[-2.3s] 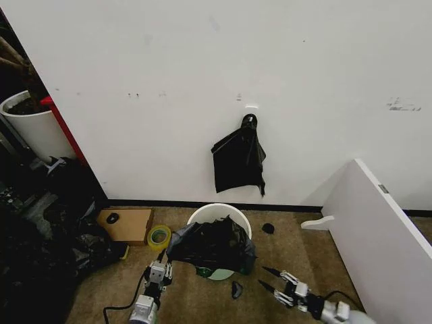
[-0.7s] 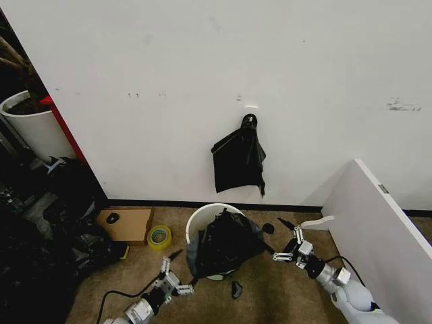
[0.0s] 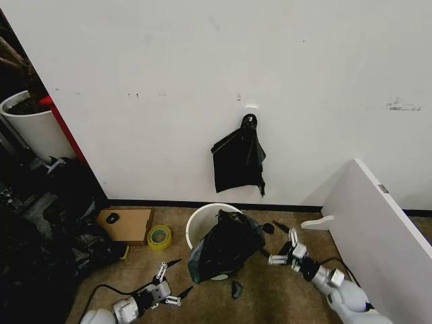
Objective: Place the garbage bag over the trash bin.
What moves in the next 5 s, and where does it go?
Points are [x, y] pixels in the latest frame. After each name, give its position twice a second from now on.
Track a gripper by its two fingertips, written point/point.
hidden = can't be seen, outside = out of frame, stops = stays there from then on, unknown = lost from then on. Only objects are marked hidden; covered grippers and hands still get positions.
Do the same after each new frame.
black garbage bag: [225, 246] [226, 246] [226, 246] [226, 246] [227, 245] [228, 244] [229, 242] [235, 236] [248, 223] [245, 236] [243, 235]
white trash bin: [217, 240] [217, 240] [217, 240] [217, 240] [217, 240] [218, 240] [224, 236] [238, 232] [258, 227] [255, 241] [253, 238]
robot's left gripper: [181, 260]/[192, 285] [174, 253]/[184, 280] [162, 245]/[176, 270] [164, 245]/[179, 269] [162, 248]/[178, 271] [163, 247]/[178, 270] [161, 245]/[178, 267] [165, 242]/[181, 264] [171, 240]/[188, 262] stops
robot's right gripper: [274, 222]/[259, 242] [262, 202]/[247, 221] [241, 184]/[230, 204] [232, 184]/[224, 203] [229, 192]/[223, 211] [232, 203]/[229, 212] [239, 207]/[238, 208] [264, 215]/[263, 215] [286, 226]/[286, 225] [281, 246]/[281, 245] [277, 249]/[277, 249]

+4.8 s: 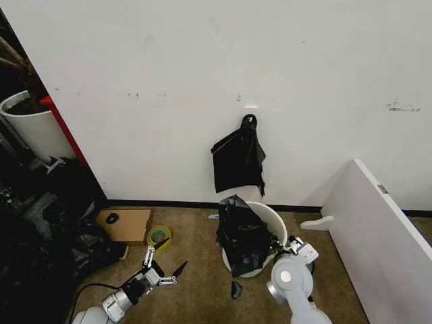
robot's left gripper: [169, 239]/[186, 261] [177, 239]/[193, 262] [192, 238]/[209, 261] [168, 230]/[190, 246] [165, 228]/[187, 244] [171, 227]/[192, 243] [176, 209]/[195, 211] [202, 208]/[221, 211] [191, 213]/[210, 217] [188, 216]/[209, 220] [187, 215]/[208, 219]
robot's right gripper: [279, 248]/[278, 247] [282, 252]/[278, 247] [297, 237]/[279, 223] [253, 204]/[234, 212] [263, 210]/[244, 216] [262, 223]/[253, 225] [262, 214]/[262, 214] [263, 214]/[261, 215] [265, 218]/[252, 219] [270, 213]/[250, 215] [260, 225]/[246, 228]

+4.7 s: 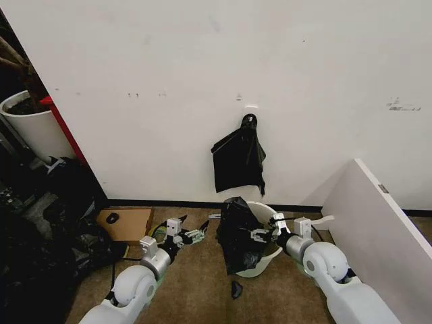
black garbage bag: [242, 236] [242, 236] [243, 235] [243, 234] [244, 231] [244, 232] [244, 232] [243, 233] [240, 233] [233, 226] [230, 217]
white trash bin: [254, 238] [254, 238] [254, 238] [254, 238] [254, 238] [254, 238] [254, 238] [254, 239] [254, 242] [241, 237] [233, 230]
robot's left gripper: [187, 215]/[207, 220] [188, 216]/[208, 220] [193, 218]/[213, 222] [217, 217]/[236, 220] [213, 221]/[233, 222] [215, 219]/[235, 220] [219, 222]/[233, 223] [223, 222]/[238, 224] [226, 226]/[229, 227] [207, 222]/[207, 222] [205, 217]/[206, 217]
robot's right gripper: [267, 223]/[248, 226] [260, 225]/[249, 227] [257, 225]/[256, 226] [256, 220]/[256, 220] [266, 211]/[266, 211] [262, 212]/[262, 212] [261, 212]/[260, 212] [260, 212]/[260, 212] [259, 211]/[259, 211] [257, 200]/[257, 200] [276, 198]/[275, 198]

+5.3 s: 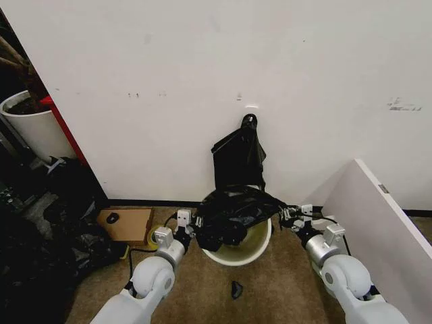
black garbage bag: [234, 213] [232, 205] [233, 205] [233, 205] [234, 206] [235, 206] [236, 209] [237, 211] [237, 211] [236, 207] [235, 201]
white trash bin: [236, 227] [232, 215] [232, 215] [232, 215] [232, 215] [234, 215] [235, 218] [236, 221] [236, 221] [235, 216] [233, 206]
robot's left gripper: [204, 207]/[204, 207] [204, 190]/[204, 190] [208, 195]/[208, 195] [205, 196]/[205, 196] [202, 197]/[203, 197] [203, 195]/[203, 195] [206, 198]/[206, 198] [206, 202]/[207, 202] [206, 202]/[207, 202] [206, 198]/[207, 198] [202, 191]/[203, 191]
robot's right gripper: [277, 200]/[277, 200] [265, 210]/[265, 210] [280, 190]/[275, 192] [302, 206]/[282, 208] [299, 195]/[280, 191] [274, 204]/[250, 222] [247, 218]/[233, 240] [256, 211]/[244, 225] [256, 217]/[251, 223] [254, 220]/[254, 220] [247, 231]/[246, 231]

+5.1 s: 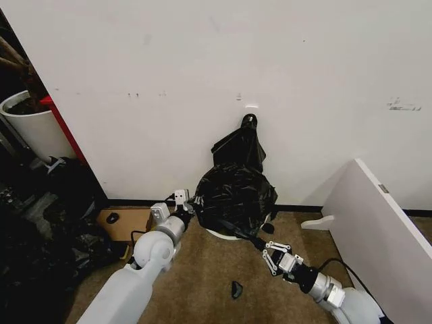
black garbage bag: [235, 200] [235, 200] [240, 200] [234, 199] [228, 205] [233, 198] [237, 201] [252, 212] [262, 222] [264, 226] [264, 226]
white trash bin: [233, 204] [234, 198] [240, 200] [234, 199] [228, 205] [233, 198] [237, 202] [251, 212] [261, 222] [264, 226] [263, 226]
robot's left gripper: [202, 191]/[203, 191] [204, 186]/[204, 186] [211, 199]/[212, 199] [204, 191]/[204, 191] [199, 193]/[199, 193] [202, 184]/[202, 184] [206, 187]/[206, 187] [222, 199]/[223, 199] [229, 203]/[229, 203] [235, 207]/[235, 207] [228, 202]/[229, 202]
robot's right gripper: [248, 234]/[248, 234] [251, 248]/[251, 248] [262, 232]/[262, 232] [264, 229]/[262, 233] [273, 244]/[269, 266] [274, 189]/[250, 201] [255, 213]/[245, 214] [254, 222]/[254, 222] [261, 224]/[261, 224] [268, 220]/[268, 220] [278, 221]/[278, 221]

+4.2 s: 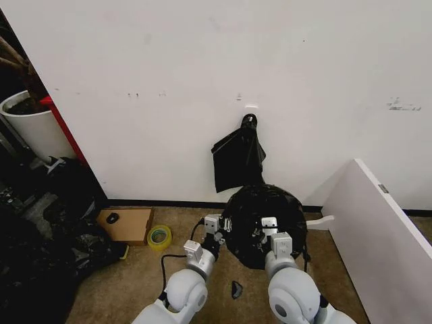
black garbage bag: [265, 226] [264, 226] [263, 227] [263, 227] [265, 230] [268, 232] [266, 233] [261, 230] [261, 228] [261, 227] [250, 222]
white trash bin: [264, 226] [263, 226] [263, 227] [262, 227] [264, 229] [267, 231] [266, 231] [261, 228] [261, 226] [261, 224] [250, 220]
robot's left gripper: [231, 206]/[232, 206] [235, 207]/[235, 207] [226, 202]/[227, 202] [230, 207]/[231, 207] [235, 207]/[236, 207] [236, 209]/[236, 209] [233, 213]/[234, 213] [227, 204]/[227, 204] [229, 205]/[229, 205] [226, 204]/[226, 204] [211, 196]/[212, 196]
robot's right gripper: [259, 220]/[259, 220] [274, 218]/[274, 218] [273, 222]/[273, 222] [256, 219]/[256, 219] [257, 214]/[257, 214] [264, 213]/[264, 213] [267, 211]/[267, 211] [257, 216]/[256, 216] [249, 227]/[248, 227] [259, 215]/[259, 215] [226, 214]/[223, 215]

